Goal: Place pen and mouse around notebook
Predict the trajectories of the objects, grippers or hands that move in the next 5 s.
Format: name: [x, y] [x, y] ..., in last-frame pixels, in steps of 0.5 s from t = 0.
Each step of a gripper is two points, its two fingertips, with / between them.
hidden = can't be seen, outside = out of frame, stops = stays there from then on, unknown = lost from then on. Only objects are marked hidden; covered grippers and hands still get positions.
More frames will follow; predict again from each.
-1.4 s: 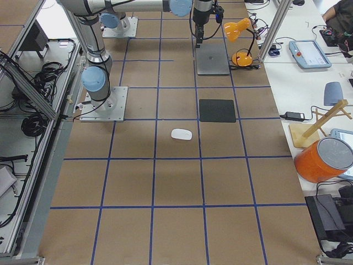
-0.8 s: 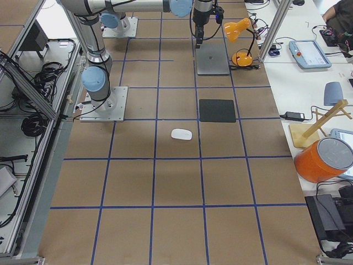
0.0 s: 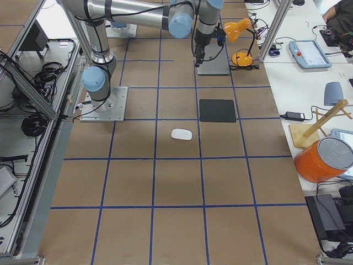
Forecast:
white computer mouse: [181, 134] [181, 134] [181, 134] [181, 134] [185, 132] [192, 128] [199, 124] [207, 116] [215, 108] stops
pink pen: hidden [178, 11] [178, 11] [178, 11] [180, 12] [185, 16] [190, 19] [190, 34] [190, 49] [188, 54] [186, 59]
right gripper: [197, 67]/[197, 63] [198, 99]/[199, 94] [188, 124]/[188, 118] [182, 138]/[182, 131] [185, 138]/[185, 130] [192, 133]/[192, 126] [199, 129]/[199, 121] [207, 121]/[207, 113] [216, 113]/[216, 105] stops
left gripper: outside outside [184, 12]/[184, 8] [184, 12]/[184, 9] [185, 14]/[185, 11] [190, 16]/[190, 13] [196, 18]/[194, 16] [195, 31]/[192, 30] [194, 44]/[191, 44] [194, 49]/[188, 48] [194, 53]/[185, 52]

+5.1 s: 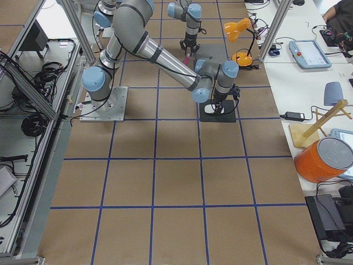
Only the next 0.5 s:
right gripper: [215, 114]/[215, 105] [216, 85]/[216, 78]
left gripper: [194, 54]/[184, 53] [199, 18]/[189, 16]

